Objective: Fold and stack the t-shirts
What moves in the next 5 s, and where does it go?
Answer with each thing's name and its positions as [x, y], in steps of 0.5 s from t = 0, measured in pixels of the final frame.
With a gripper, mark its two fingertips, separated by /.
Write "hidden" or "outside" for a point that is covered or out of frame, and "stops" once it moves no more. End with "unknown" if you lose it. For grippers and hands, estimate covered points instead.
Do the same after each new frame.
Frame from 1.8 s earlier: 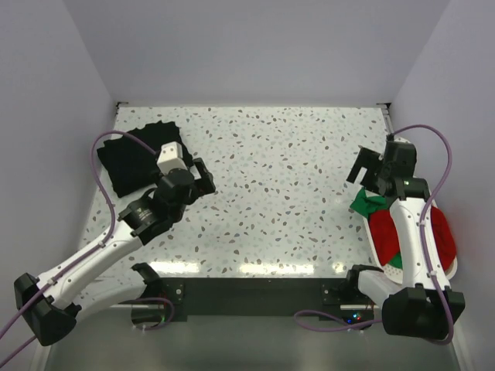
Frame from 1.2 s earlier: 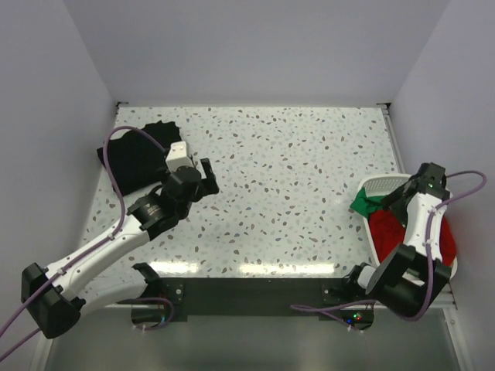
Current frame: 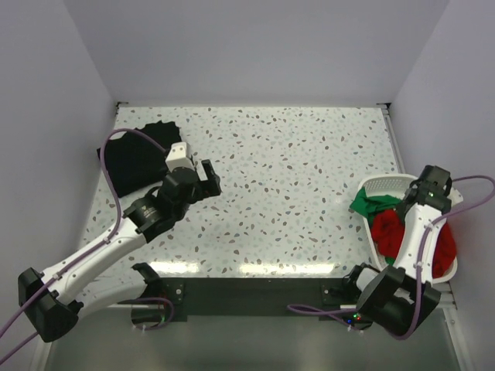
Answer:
red t-shirt: [414, 238] [406, 214] [361, 165] [273, 126] [248, 186] [252, 196] stops
robot's left gripper: [191, 181]/[218, 177] [193, 173]/[220, 168] [193, 167]/[220, 160] [182, 159]/[210, 151] [164, 174]/[192, 164] [181, 206]/[206, 200] [170, 210]/[192, 199] [167, 208]/[184, 200] [167, 206]/[179, 201] [176, 198]/[179, 196] [180, 194]/[180, 194]
robot's right gripper: [403, 220]/[403, 220] [396, 187]/[396, 187] [364, 125]/[364, 125] [285, 88]/[285, 88] [298, 145]/[307, 151] [293, 177]/[309, 183] [251, 204]/[269, 205] [228, 205]/[245, 204] [231, 208]/[247, 206] [234, 204]/[251, 201] [252, 203]/[252, 203]

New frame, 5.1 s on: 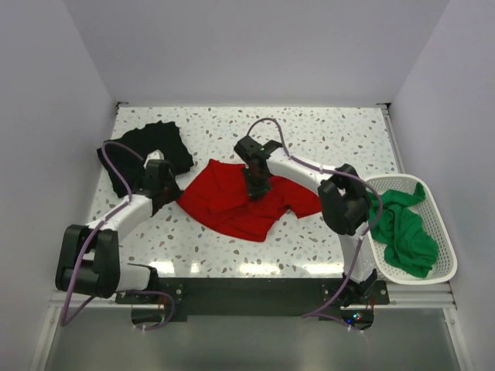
red t-shirt: [252, 196] [243, 192] [244, 202] [244, 203] [244, 203] [244, 203] [246, 195] [257, 173] [276, 144] [260, 160] [261, 121]
robot's left gripper: [179, 191]/[179, 191] [154, 171]/[154, 171] [154, 186]/[154, 186] [161, 184]/[161, 184] [161, 184]/[161, 184] [161, 184]/[161, 184] [158, 184]/[158, 184] [135, 122]/[135, 122] [78, 112]/[78, 112] [147, 93]/[147, 93] [147, 81]/[147, 81]
robot's right gripper: [255, 200]/[255, 200] [305, 164]/[305, 164] [321, 181]/[331, 183] [314, 207]/[323, 209] [306, 209]/[314, 211] [307, 212]/[308, 212] [312, 187]/[312, 187] [364, 100]/[364, 100] [458, 89]/[458, 89] [375, 81]/[375, 81] [386, 61]/[386, 61]

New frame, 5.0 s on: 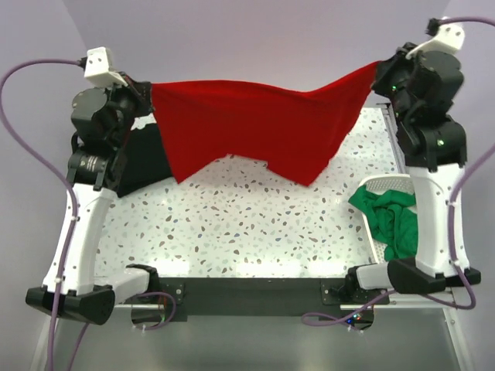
red t-shirt: [260, 122] [271, 119] [268, 168] [274, 190] [275, 191] [275, 191] [274, 188] [271, 177] [270, 174] stops
robot's left gripper: [148, 82]/[148, 82] [95, 71]/[95, 71] [151, 79]/[151, 79] [171, 114]/[193, 110] [188, 159]/[209, 155] [204, 176]/[224, 172] [207, 171]/[226, 166] [204, 154]/[223, 148] [206, 147]/[224, 142] [179, 169]/[196, 164] [162, 203]/[171, 199]
robot's right gripper: [383, 62]/[383, 62] [475, 40]/[475, 40] [384, 54]/[384, 54] [321, 119]/[345, 123] [319, 146]/[344, 153] [314, 179]/[337, 187] [311, 188]/[333, 196] [309, 175]/[331, 184] [305, 167]/[327, 176] [306, 159]/[328, 168] [310, 169]/[332, 178]

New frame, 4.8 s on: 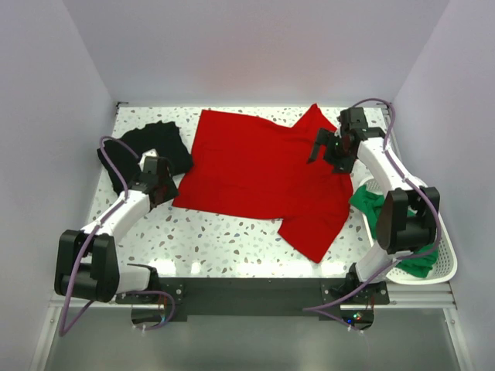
robot's left gripper: [163, 197]/[173, 193] [167, 205]/[175, 202] [172, 203]/[174, 202] [174, 203]/[174, 203] [176, 203]/[176, 203] [176, 203]/[176, 203] [176, 205]/[176, 205] [164, 210]/[164, 210] [161, 212]/[161, 212] [167, 193]/[167, 193] [173, 179]/[173, 179]
robot's right gripper: [308, 162]/[331, 171] [311, 173]/[334, 182] [311, 178]/[335, 187] [305, 232]/[323, 235] [313, 251]/[325, 255] [314, 258]/[323, 261] [317, 261]/[317, 261] [320, 269]/[320, 269] [323, 256]/[323, 256] [321, 219]/[321, 219] [330, 186]/[330, 186]

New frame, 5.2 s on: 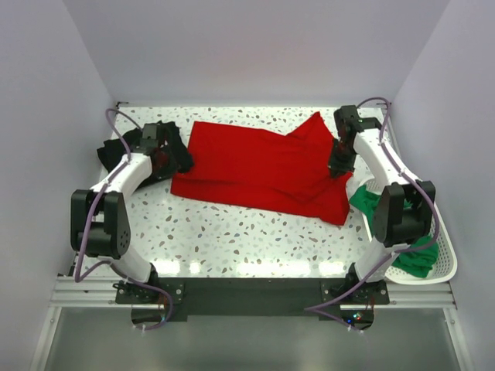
red t-shirt: [266, 168] [266, 166] [266, 166] [266, 166] [266, 166] [267, 168] [265, 175] [261, 179] stops
robot's left gripper: [174, 172]/[174, 172] [177, 161]/[177, 161] [173, 154]/[189, 148] [203, 173]/[221, 169] [203, 181]/[220, 177] [197, 184]/[216, 180] [190, 196]/[209, 193] [189, 193]/[209, 189] [192, 194]/[211, 190] stops
robot's right gripper: [334, 177]/[334, 177] [339, 171]/[339, 171] [326, 157]/[342, 160] [319, 189]/[336, 194] [318, 209]/[334, 214] [322, 214]/[340, 218] [325, 221]/[343, 225] [302, 199]/[317, 201] [295, 207]/[306, 208] [296, 209]/[300, 210] [296, 204]/[296, 204]

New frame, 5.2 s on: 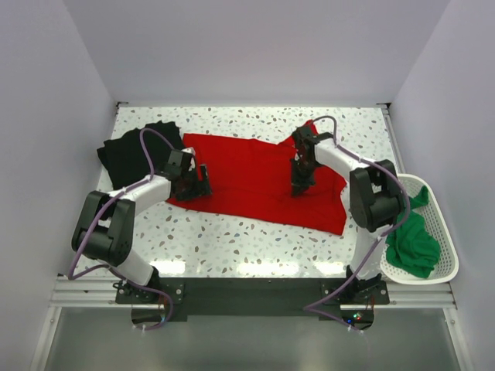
red t-shirt: [261, 179] [261, 178] [261, 177] [261, 177] [260, 177] [260, 178] [260, 178] [260, 178] [260, 178] [261, 186] [264, 205]
robot's left gripper: [192, 197]/[211, 192] [192, 197]/[211, 193] [192, 197]/[211, 193] [192, 197]/[211, 193] [190, 197]/[209, 193] [189, 198]/[208, 194] [188, 197]/[207, 194] [186, 195]/[207, 193] [195, 190]/[214, 186] [195, 198]/[214, 192] [191, 220]/[210, 211]
robot's right gripper: [293, 195]/[293, 195] [290, 186]/[290, 186] [284, 179]/[291, 179] [287, 187]/[302, 189] [308, 224]/[327, 228] [317, 223]/[335, 228] [324, 222]/[341, 226] [321, 213]/[342, 215] [306, 198]/[324, 204] [305, 214]/[323, 222] [313, 238]/[332, 247]

